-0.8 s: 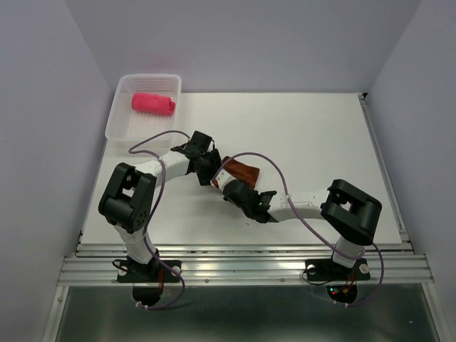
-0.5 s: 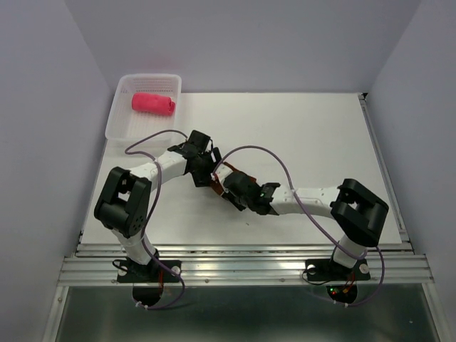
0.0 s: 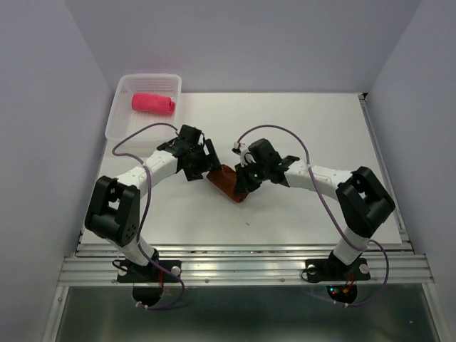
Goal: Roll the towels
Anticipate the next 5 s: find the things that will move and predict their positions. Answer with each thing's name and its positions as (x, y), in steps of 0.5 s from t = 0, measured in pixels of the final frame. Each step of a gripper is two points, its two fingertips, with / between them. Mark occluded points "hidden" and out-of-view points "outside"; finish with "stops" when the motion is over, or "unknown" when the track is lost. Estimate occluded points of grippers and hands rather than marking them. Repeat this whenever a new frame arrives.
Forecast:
brown towel: (228, 183) (234, 174) (236, 170) (238, 167) (239, 165) (239, 165) (239, 165) (213, 141) (188, 118) (163, 95) (160, 102)
robot's left gripper: (203, 177)/(222, 168) (205, 176)/(224, 168) (214, 174)/(231, 166) (220, 173)/(237, 164) (223, 169)/(240, 160) (225, 168)/(241, 157) (231, 164)/(236, 160) (227, 159)/(233, 154) (203, 123)/(209, 118) (154, 95)/(159, 91) (149, 104)/(154, 100)
robot's right gripper: (234, 193)/(234, 193) (238, 181)/(239, 181) (241, 176)/(241, 176) (246, 173)/(246, 173) (249, 171)/(249, 171) (249, 169)/(250, 169) (248, 169)/(249, 169) (252, 149)/(264, 148) (271, 126)/(294, 128) (271, 130)/(294, 132) (269, 134)/(292, 136)

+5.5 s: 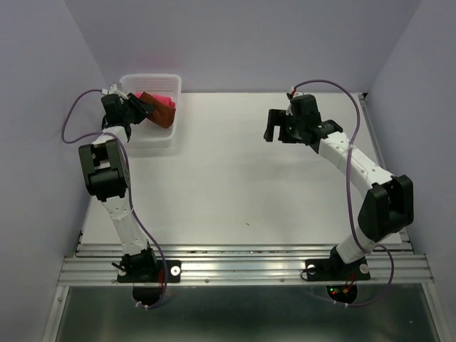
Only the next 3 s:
brown towel: (156, 110) (155, 116) (151, 118) (149, 120) stops
robot's left gripper: (149, 110)/(153, 106) (148, 117)/(151, 112) (143, 121)/(146, 116) (138, 127)/(146, 116) (135, 130)/(146, 114) (129, 126)/(140, 108) (111, 106)/(126, 86)
robot's right gripper: (266, 135)/(289, 136) (263, 135)/(285, 136) (263, 134)/(285, 135) (262, 134)/(284, 135) (262, 134)/(284, 135) (262, 132)/(284, 132) (282, 128)/(307, 132)

